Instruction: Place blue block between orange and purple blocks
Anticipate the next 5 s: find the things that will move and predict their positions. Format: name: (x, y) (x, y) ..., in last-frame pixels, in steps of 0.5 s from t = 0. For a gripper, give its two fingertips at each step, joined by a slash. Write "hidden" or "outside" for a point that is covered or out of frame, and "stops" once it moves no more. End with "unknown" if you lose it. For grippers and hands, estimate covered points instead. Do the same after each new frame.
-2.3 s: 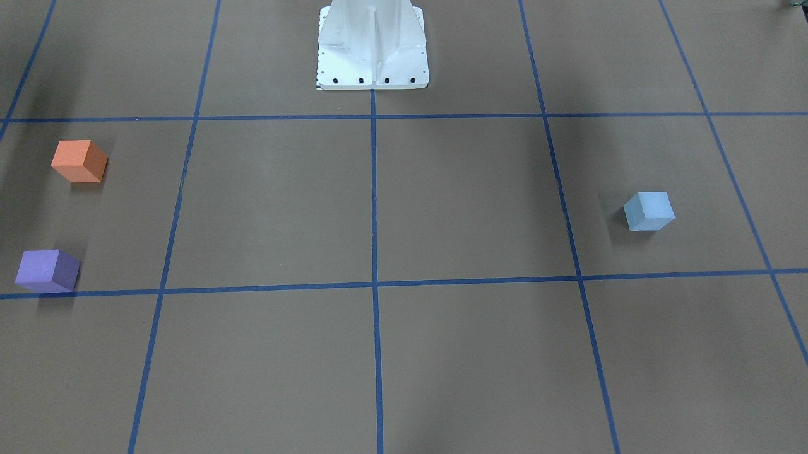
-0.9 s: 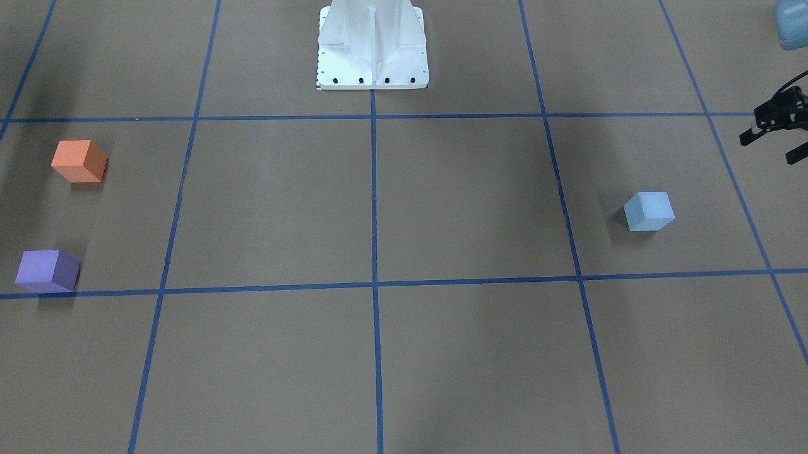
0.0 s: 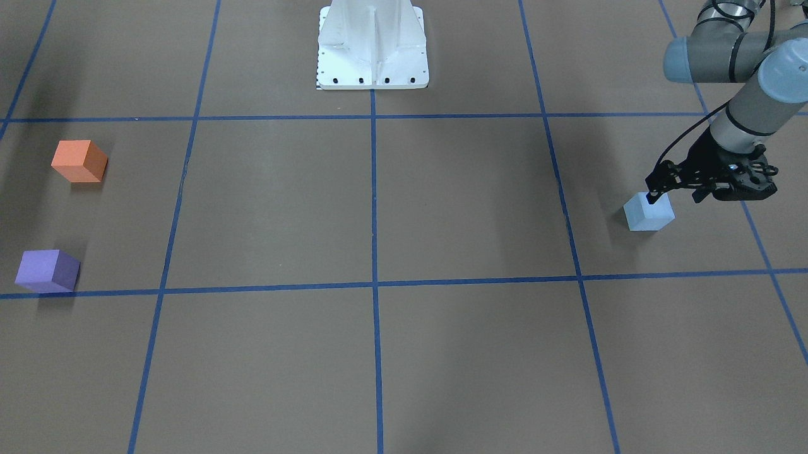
light blue block: (649, 211) (649, 212) (649, 214) (647, 214) (636, 206) (552, 201) (462, 209) (387, 225) (372, 227) stops
robot's left gripper: (693, 200)/(650, 200) (680, 212)/(640, 211) (674, 211)/(633, 209) (663, 209)/(624, 207) (647, 204)/(621, 203) (584, 194)/(556, 194) (446, 197)/(417, 199) (390, 217)/(362, 219) (390, 216)/(345, 217) (421, 230)/(375, 231) (566, 238)/(520, 234)
robot's right gripper: outside outside outside outside outside outside outside outside outside (157, 139)/(97, 140) (278, 134)/(219, 137)

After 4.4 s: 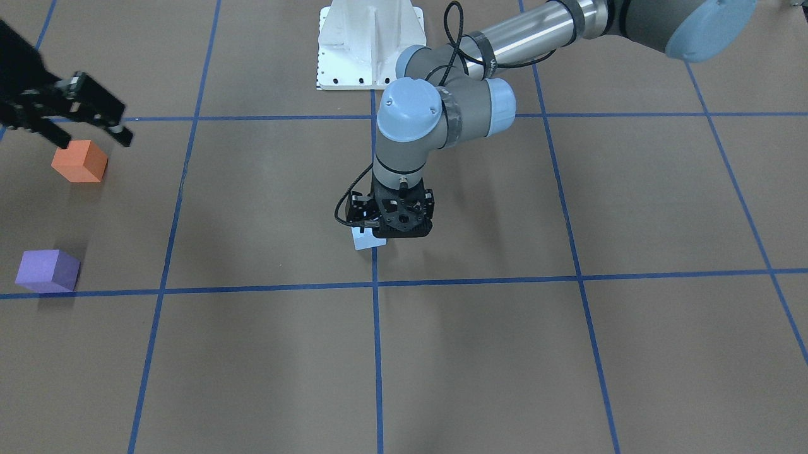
light blue block: (367, 227) (367, 227) (367, 227) (368, 227) (368, 228) (370, 228) (371, 227) (253, 197) (141, 179) (61, 191) (55, 201)
robot's left gripper: (409, 227)/(363, 228) (543, 238)/(497, 235) (695, 235)/(646, 227) (806, 233)/(751, 221) outside/(767, 222) outside/(767, 223) outside/(783, 219) outside/(807, 211) outside/(805, 206) outside/(802, 206) outside/(796, 207)
robot's right gripper: (129, 142)/(71, 144) (266, 132)/(207, 134) (341, 169)/(289, 174) (388, 208)/(340, 215) (394, 224)/(348, 231) (391, 222)/(347, 229) (384, 223)/(355, 227) (298, 192)/(266, 194) (166, 174)/(129, 175) (78, 190)/(40, 190) (55, 206)/(19, 205)

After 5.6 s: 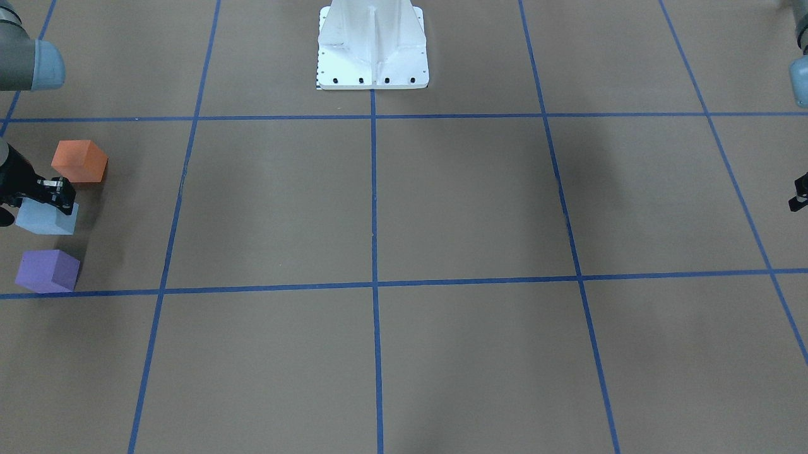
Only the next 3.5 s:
light blue block: (48, 213) (59, 209) (68, 207) stops
robot's left gripper: outside/(793, 208) outside/(793, 208) outside/(793, 208) outside/(793, 208) outside/(794, 208) outside outside outside
robot's right gripper: (68, 210)/(35, 210) (83, 204)/(51, 204) (88, 203)/(53, 203) (81, 196)/(29, 197) outside outside outside outside

